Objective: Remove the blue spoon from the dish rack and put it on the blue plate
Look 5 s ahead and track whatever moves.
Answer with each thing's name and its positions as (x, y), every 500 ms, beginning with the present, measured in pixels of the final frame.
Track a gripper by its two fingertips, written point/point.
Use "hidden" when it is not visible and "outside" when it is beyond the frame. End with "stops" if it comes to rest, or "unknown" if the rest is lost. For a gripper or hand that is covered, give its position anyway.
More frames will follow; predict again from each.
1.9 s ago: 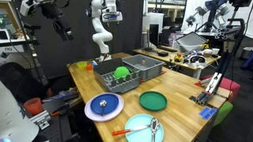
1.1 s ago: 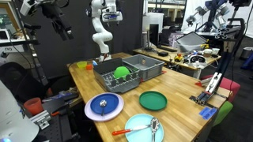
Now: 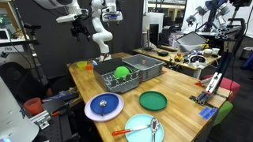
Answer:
blue and white handled spoon: (97, 66) (97, 66) (97, 66) (97, 66) (97, 66) (97, 66) (97, 66) (97, 66) (97, 66) (97, 66) (99, 61)
left gripper: (78, 42)/(89, 41) (79, 42)/(89, 41) (79, 44)/(90, 43) (81, 52)/(94, 52) (84, 58)/(97, 58) (85, 60)/(97, 59) (85, 62)/(97, 61) (88, 62)/(97, 61) (91, 62)/(96, 61) (93, 61)/(96, 61) (96, 57)/(98, 56)

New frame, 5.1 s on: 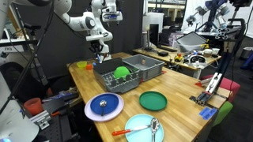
blue and white handled spoon: (100, 60) (100, 52) (101, 45) (103, 49) (102, 54) (101, 59) (101, 67) (101, 77) (101, 81) (103, 82) (104, 86)
left gripper: (96, 56)/(99, 56) (97, 48)/(100, 47) (98, 42)/(100, 41) (100, 46)/(102, 46) (99, 51)/(101, 50) (99, 55)/(100, 54) (99, 63)/(100, 62) (99, 72)/(100, 70) (100, 76)/(101, 75) (102, 78)/(103, 77) (104, 83)/(105, 81)

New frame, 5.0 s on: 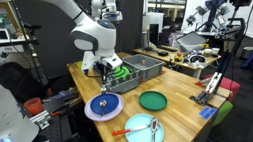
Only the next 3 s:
blue and white handled spoon: (104, 86) (106, 87) (107, 88) (111, 90) (113, 93) (113, 97) (114, 100)
left gripper: (104, 83)/(105, 81) (106, 85)/(107, 83) (108, 87)/(109, 85) (113, 90)/(114, 88) (115, 92)/(117, 89) (117, 92)/(118, 87) (118, 93)/(119, 85)

